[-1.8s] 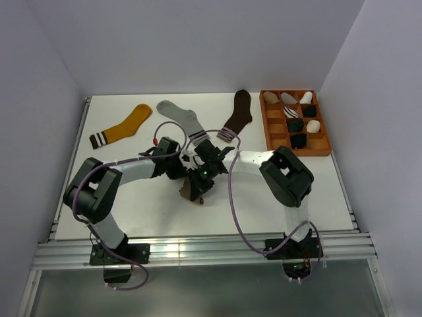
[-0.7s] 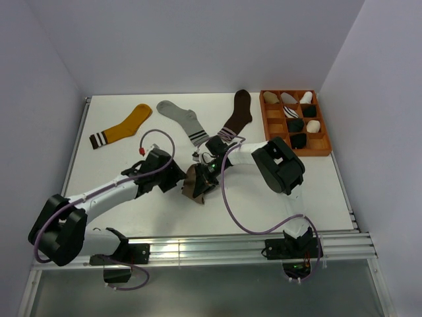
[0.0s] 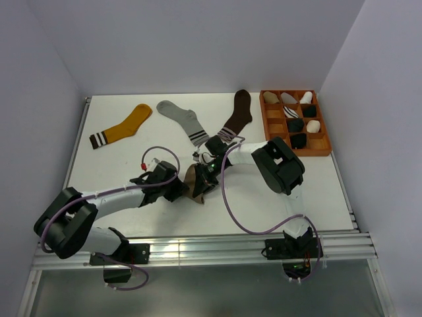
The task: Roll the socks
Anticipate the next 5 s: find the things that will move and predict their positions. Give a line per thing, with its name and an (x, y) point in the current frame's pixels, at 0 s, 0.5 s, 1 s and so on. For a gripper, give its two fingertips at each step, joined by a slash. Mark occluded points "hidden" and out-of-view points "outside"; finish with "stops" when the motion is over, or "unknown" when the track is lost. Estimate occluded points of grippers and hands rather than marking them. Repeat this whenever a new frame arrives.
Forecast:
robot's left gripper: (182, 193)/(187, 187) (187, 188)/(190, 185) (189, 186)/(192, 184) (189, 186)/(192, 184) (188, 186)/(192, 183) (188, 185)/(192, 183) (188, 185)/(191, 183) (188, 185)/(191, 183) (187, 185)/(191, 183) (186, 183)/(189, 182) (178, 184)/(188, 178)
robot's right gripper: (195, 196)/(195, 197) (195, 192)/(200, 191) (193, 191)/(199, 185) (193, 195)/(199, 188) (193, 196)/(200, 189) (193, 197)/(201, 190) (200, 203)/(208, 195) (194, 193)/(202, 185) (194, 202)/(201, 193) (196, 194)/(196, 194) (197, 194)/(197, 194)

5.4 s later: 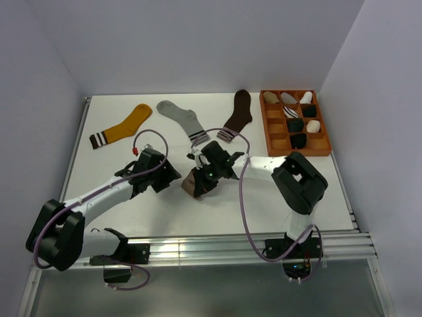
robot's left gripper: (169, 184)/(180, 175) (176, 189)/(186, 181) (178, 188)/(186, 180) (181, 185)/(184, 183) (183, 184)/(186, 181) (183, 184)/(186, 181) (183, 184)/(186, 181) (183, 184)/(186, 182) (183, 183)/(187, 181) (176, 186)/(185, 180) (164, 186)/(174, 177)
robot's right gripper: (196, 195)/(196, 195) (195, 195)/(195, 195) (193, 194)/(193, 194) (193, 192)/(193, 192) (189, 185)/(194, 181) (188, 191)/(194, 185) (187, 194)/(194, 187) (187, 193)/(195, 185) (190, 189)/(194, 184) (189, 190)/(193, 186) (187, 193)/(191, 189)

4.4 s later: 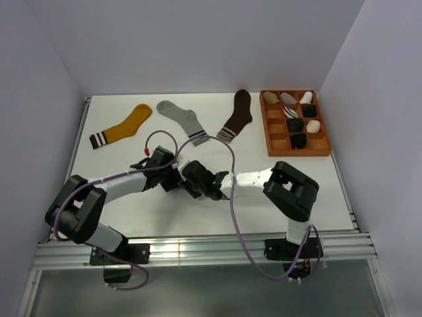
robot's left gripper: (178, 185)/(186, 180) (165, 186)/(175, 177) (166, 192)/(176, 183) (174, 191)/(181, 185) (178, 188)/(181, 186) (178, 188)/(181, 186) (179, 188)/(181, 186) (179, 188)/(181, 186) (179, 188)/(182, 186) (178, 188)/(183, 184) (169, 189)/(180, 181)
robot's right gripper: (190, 190)/(193, 185) (188, 192)/(191, 189) (184, 194)/(187, 193) (184, 195)/(187, 195) (189, 191)/(196, 189) (187, 190)/(193, 185) (189, 193)/(196, 187) (188, 196)/(196, 189) (188, 198)/(195, 190) (190, 196)/(194, 192) (191, 195)/(194, 194)

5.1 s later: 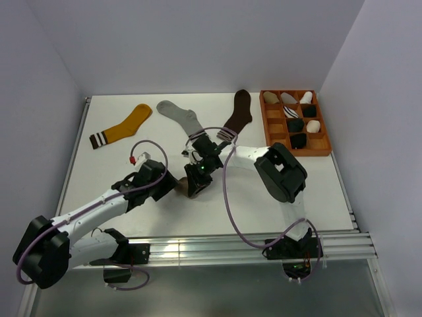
robot's left gripper: (168, 190)/(179, 182) (172, 193)/(182, 185) (177, 190)/(184, 184) (180, 188)/(184, 185) (180, 188)/(184, 185) (180, 189)/(184, 186) (181, 189)/(184, 186) (181, 189)/(185, 187) (183, 189)/(187, 187) (181, 189)/(188, 185) (180, 191)/(188, 185)
robot's right gripper: (190, 196)/(193, 195) (188, 199)/(190, 199) (188, 199)/(190, 199) (190, 194)/(196, 192) (184, 194)/(193, 185) (181, 195)/(189, 186) (188, 196)/(200, 185) (185, 197)/(196, 185) (187, 200)/(194, 191) (191, 195)/(192, 192) (191, 196)/(193, 194)

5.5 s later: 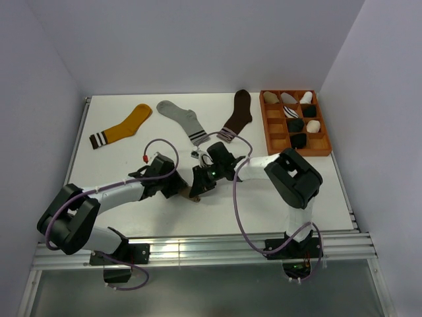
tan sock: (189, 192) (190, 192) (192, 191) (193, 193) hidden hidden hidden hidden hidden hidden (278, 143)
robot's left gripper: (179, 191)/(187, 184) (179, 190)/(187, 184) (184, 187)/(187, 184) (184, 188)/(188, 185) (184, 188)/(188, 185) (185, 188)/(189, 186) (185, 189)/(189, 186) (160, 167)/(172, 158) (125, 145)/(137, 136) (112, 158)/(128, 149) (113, 160)/(131, 152)
robot's right gripper: (191, 195)/(192, 195) (191, 194)/(193, 195) (192, 191)/(197, 190) (189, 189)/(200, 180) (188, 200)/(198, 187) (186, 199)/(194, 188) (190, 196)/(193, 193) (209, 198)/(213, 195) (247, 156)/(252, 156) (278, 137)/(283, 139) (277, 141)/(281, 143)

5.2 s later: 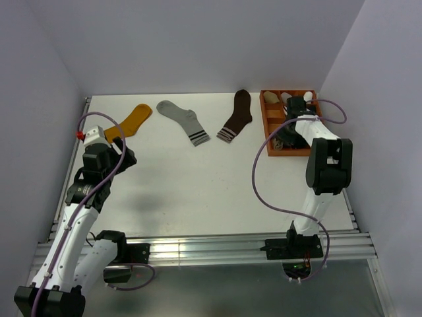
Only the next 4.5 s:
robot's right gripper: (279, 141)/(283, 144) (277, 144)/(281, 147) (276, 143)/(282, 146) (280, 142)/(281, 143) (275, 145)/(278, 146) (271, 143)/(281, 147) (278, 133)/(282, 135) (277, 144)/(277, 144) (275, 146)/(275, 146) (292, 115)/(302, 119)

